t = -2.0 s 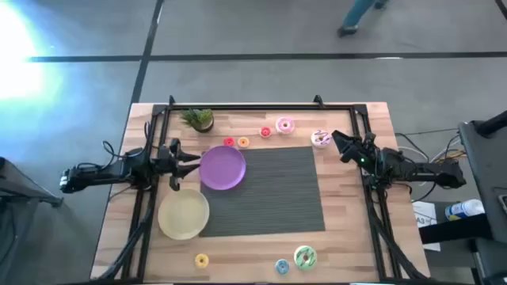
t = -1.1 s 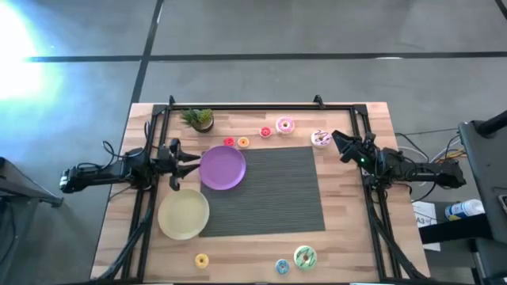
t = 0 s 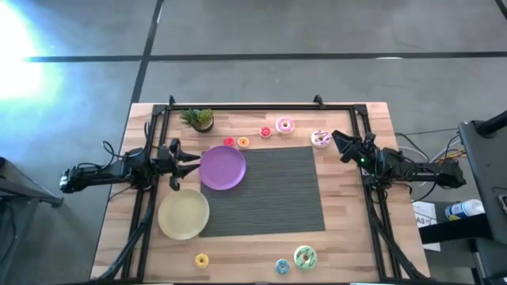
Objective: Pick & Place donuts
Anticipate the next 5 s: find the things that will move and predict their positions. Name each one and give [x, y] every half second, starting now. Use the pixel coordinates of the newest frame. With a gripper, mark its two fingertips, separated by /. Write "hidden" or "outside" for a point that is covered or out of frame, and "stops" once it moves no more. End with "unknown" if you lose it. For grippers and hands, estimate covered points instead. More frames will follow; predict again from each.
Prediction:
robot's right gripper: [332, 133]/[334, 131] [333, 132]/[330, 135] [333, 132]/[331, 134] [335, 130]/[334, 131] [333, 131]/[332, 133] [312, 147]/[316, 147] [317, 144]/[326, 144] [320, 143]/[329, 142] [322, 139]/[331, 138] [319, 138]/[328, 137] [319, 139]/[324, 138]

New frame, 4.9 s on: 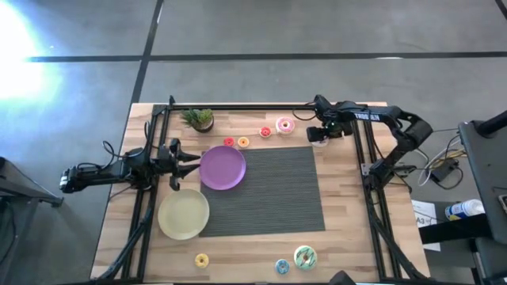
white donut with purple stripes: [318, 139] [313, 138] [284, 147] [254, 153] [232, 165] stops
robot's left gripper: [200, 159]/[201, 165] [200, 159]/[201, 164] [201, 161]/[200, 164] [200, 160]/[199, 160] [201, 161]/[200, 161] [201, 165]/[200, 165] [201, 157]/[200, 157] [197, 175]/[199, 178] [190, 195]/[190, 201] [195, 247]/[194, 254] [202, 258]/[201, 265]
robot's right gripper: [319, 140]/[326, 139] [313, 140]/[313, 140] [285, 145]/[285, 145] [254, 153]/[254, 153] [232, 165]/[232, 165] [234, 163]/[239, 156] [247, 143]/[253, 133] [271, 153]/[277, 145] [280, 164]/[286, 156] [281, 169]/[285, 159] [279, 168]/[283, 158]

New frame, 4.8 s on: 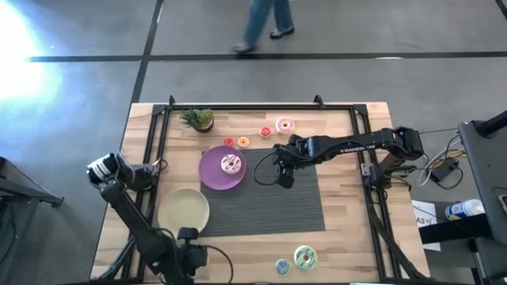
small yellow donut: hidden [202, 260] [198, 250] [191, 232] [187, 222] [187, 224] hidden [186, 224] stops
small blue donut: [282, 267] [282, 267] [282, 267] [282, 267] [282, 267] [282, 267] [282, 267] hidden hidden hidden [225, 227]
robot's left gripper: [200, 260]/[200, 267] [202, 254]/[201, 261] [204, 256]/[204, 260] [195, 239]/[195, 239] [187, 224]/[187, 224] [183, 225]/[187, 231] [195, 216]/[198, 223] [191, 219]/[193, 227] [189, 220]/[191, 229] [183, 223]/[186, 232] [166, 228]/[170, 235]
robot's right gripper: [279, 168]/[283, 158] [280, 169]/[283, 159] [280, 169]/[284, 159] [280, 169]/[284, 159] [286, 183]/[289, 173] [290, 209]/[288, 196] [289, 244]/[285, 232] [281, 266]/[280, 253] [284, 269]/[283, 258] [273, 259]/[273, 258] [220, 220]/[220, 220]

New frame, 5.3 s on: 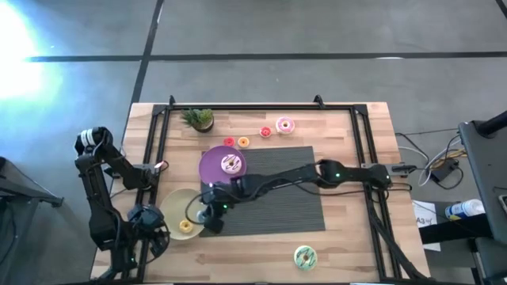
robot's left gripper: [165, 228]/[169, 234] [170, 222]/[174, 229] [190, 202]/[194, 206] [199, 202]/[201, 204] [202, 200]/[205, 203] [202, 201]/[205, 203] [202, 201]/[202, 201] [194, 211]/[194, 211] [193, 209]/[195, 211] [188, 203]/[191, 206] [190, 186]/[194, 189]
robot's right gripper: [204, 215]/[204, 215] [201, 213]/[202, 212] [210, 206]/[210, 205] [208, 205]/[209, 203] [208, 204]/[209, 202] [207, 203]/[208, 200] [208, 209]/[210, 202] [218, 213]/[222, 199] [219, 213]/[222, 200] [229, 204]/[233, 192] [237, 156]/[244, 147]

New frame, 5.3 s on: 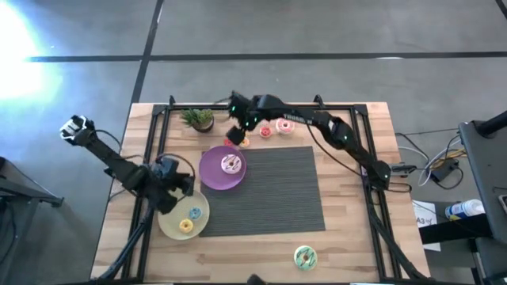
small red donut: [229, 142] [229, 142] [229, 142] [229, 142] [229, 142] [229, 142] [229, 142] [226, 147] [210, 172] [193, 198] [189, 208]
robot's left gripper: [191, 175]/[195, 176] [191, 161]/[196, 162] [210, 139]/[213, 139] [224, 130]/[227, 131] [228, 129]/[230, 133] [229, 136]/[230, 140] [230, 138]/[231, 142] [229, 137]/[229, 137] [214, 149]/[214, 149] [190, 200]/[190, 200] [194, 203]/[194, 203]
robot's right gripper: [236, 135]/[242, 128] [232, 134]/[238, 127] [249, 134]/[255, 126] [257, 137]/[265, 129] [270, 139]/[278, 132] [277, 141]/[286, 136] [277, 144]/[285, 138] [277, 143]/[286, 137] [274, 141]/[282, 135] [271, 141]/[279, 134] [271, 141]/[278, 134]

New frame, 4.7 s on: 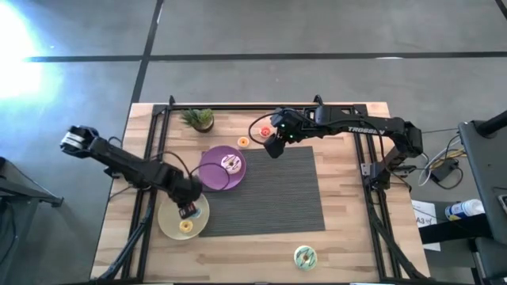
small red donut: [187, 208] [190, 207] [190, 206] [191, 203] stops
robot's left gripper: [191, 203]/[191, 203] [196, 202]/[196, 202] [194, 198]/[196, 202] [193, 184]/[195, 189] [228, 142]/[231, 145] [240, 134]/[243, 138] [241, 140]/[244, 143] [245, 139]/[245, 139] [244, 137]/[245, 138] [243, 138]/[246, 141] [246, 142]/[246, 142]
robot's right gripper: [271, 140]/[278, 133] [271, 141]/[278, 134] [272, 143]/[279, 135] [272, 142]/[279, 135] [280, 144]/[287, 136] stops

